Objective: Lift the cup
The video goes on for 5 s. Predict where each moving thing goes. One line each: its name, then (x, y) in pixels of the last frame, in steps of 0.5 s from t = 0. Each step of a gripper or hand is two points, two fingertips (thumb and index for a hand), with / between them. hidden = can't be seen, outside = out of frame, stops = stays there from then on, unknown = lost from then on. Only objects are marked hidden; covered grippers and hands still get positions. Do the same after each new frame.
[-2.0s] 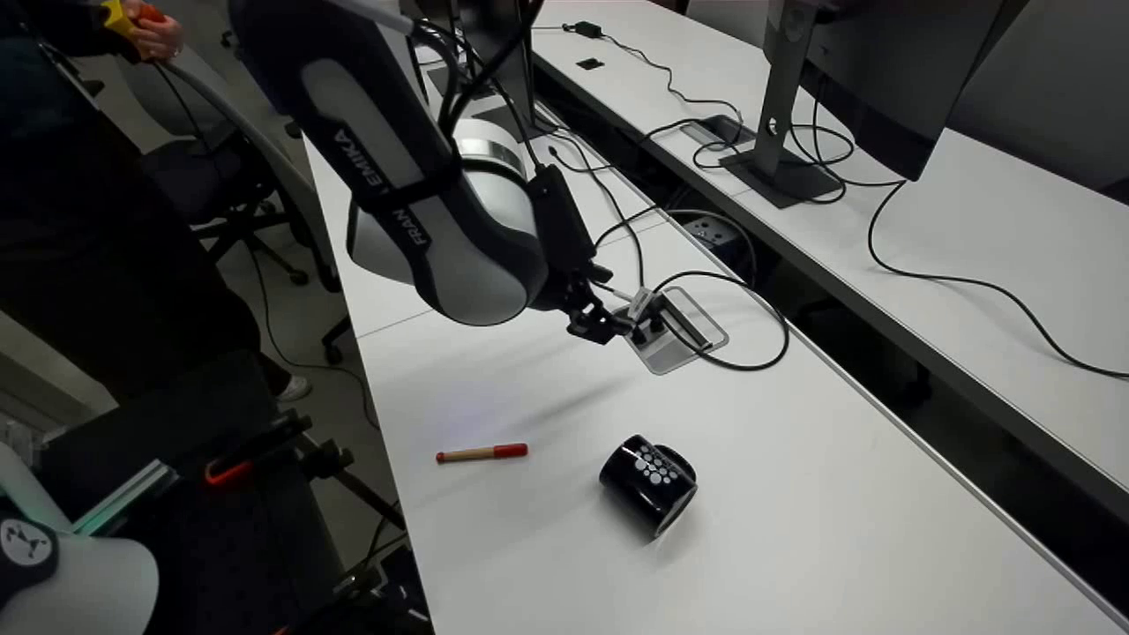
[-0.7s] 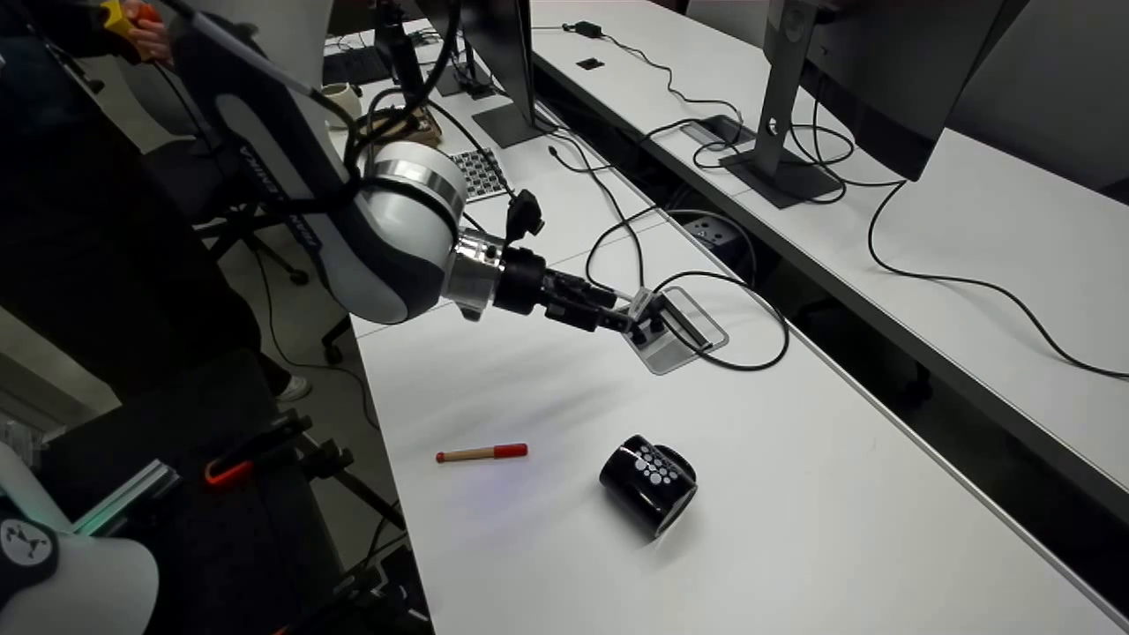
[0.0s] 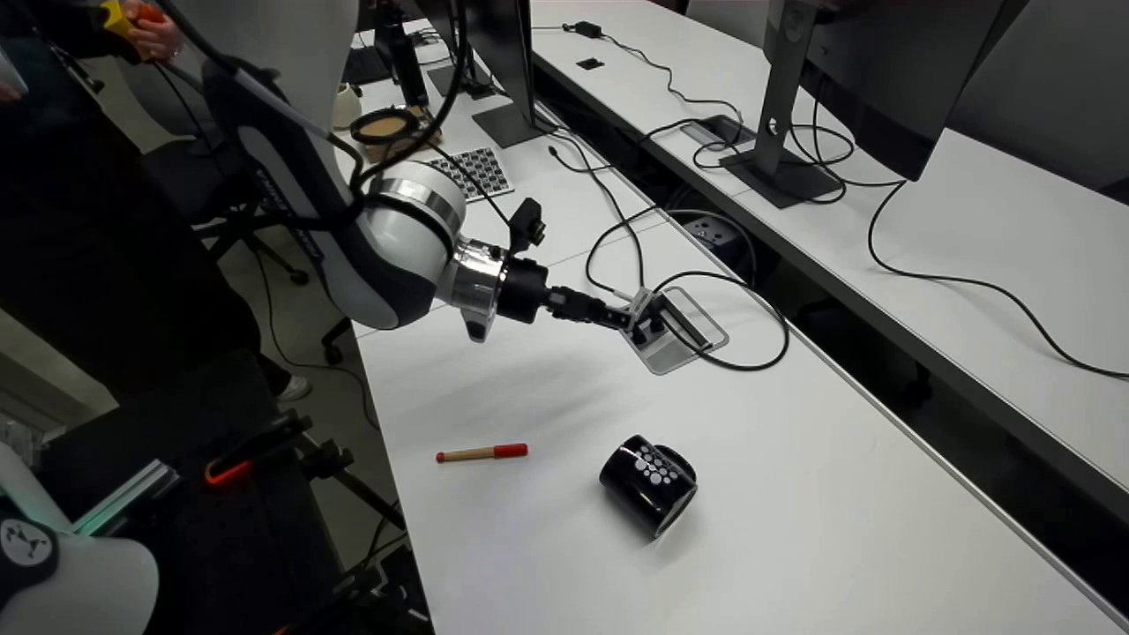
human hand: (136, 21)/(129, 34) outside outside outside outside outside outside (37, 60)/(32, 78) outside outside outside
gripper: (620, 320)/(633, 320) (623, 323)/(636, 319) (630, 350)/(643, 349) (633, 403)/(652, 408) (616, 360)/(640, 364) (589, 362)/(603, 360) (533, 341)/(525, 328) (543, 349)/(518, 328) (580, 421)/(555, 400) (585, 450)/(563, 430) (580, 441)/(562, 420)

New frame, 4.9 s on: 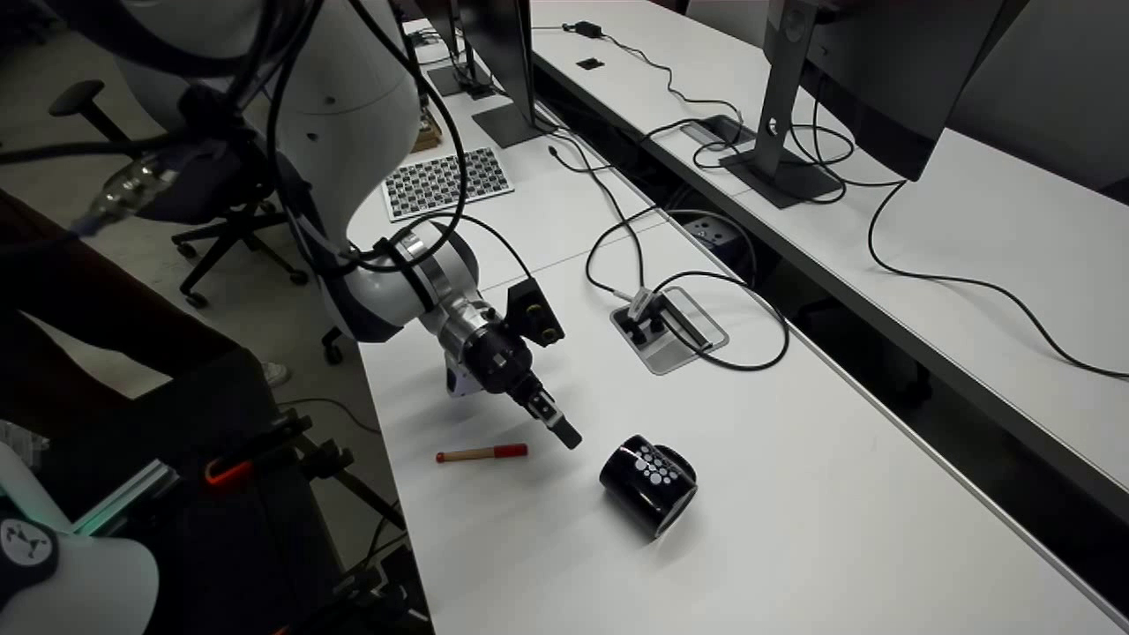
gripper: (581, 441)/(562, 421) (581, 439)/(565, 416) (575, 439)/(561, 417) (572, 427)/(558, 406) (580, 431)/(575, 410) (598, 430)/(599, 410) (613, 439)/(616, 416) (614, 450)/(619, 428) (628, 461)/(633, 437) (636, 471)/(640, 457) (638, 469)/(638, 466)

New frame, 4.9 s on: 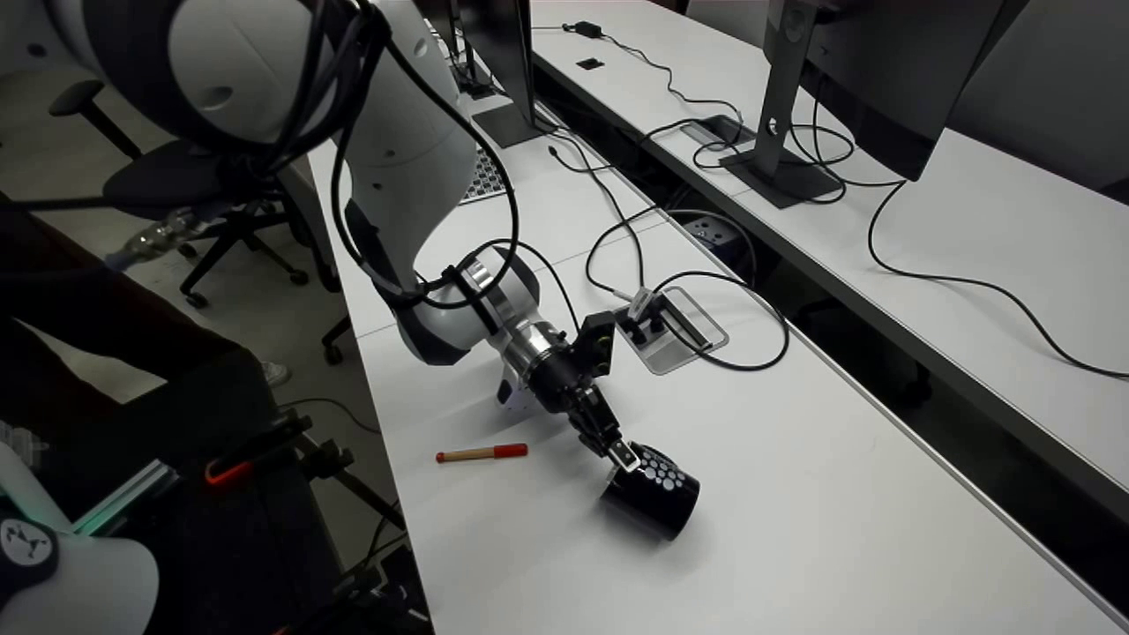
black mug with white pattern: (651, 489) (652, 485) (639, 460) (627, 419) (605, 385) (585, 371) (584, 370) (571, 363) (556, 354) (533, 355) (501, 369)
gripper: (638, 471)/(639, 467) (635, 463)/(636, 461) (623, 442)/(624, 440) (615, 405)/(617, 403) (596, 374)/(598, 373) (580, 363)/(582, 363) (578, 363)/(581, 363) (588, 361)/(591, 361) (571, 344)/(575, 345) (541, 349)/(545, 350) (508, 363)/(512, 362)

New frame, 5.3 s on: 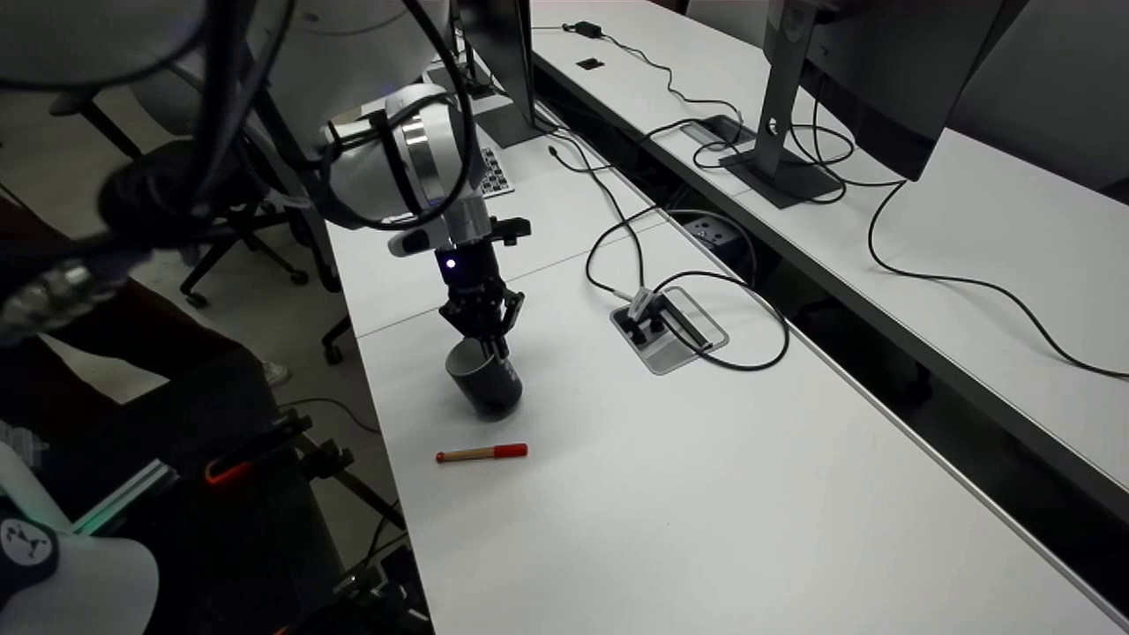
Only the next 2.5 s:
gripper: (501, 362)/(505, 362) (501, 364)/(506, 363) (499, 360)/(523, 358) (496, 345)/(547, 338) (547, 311)/(597, 296) (563, 293)/(601, 276)

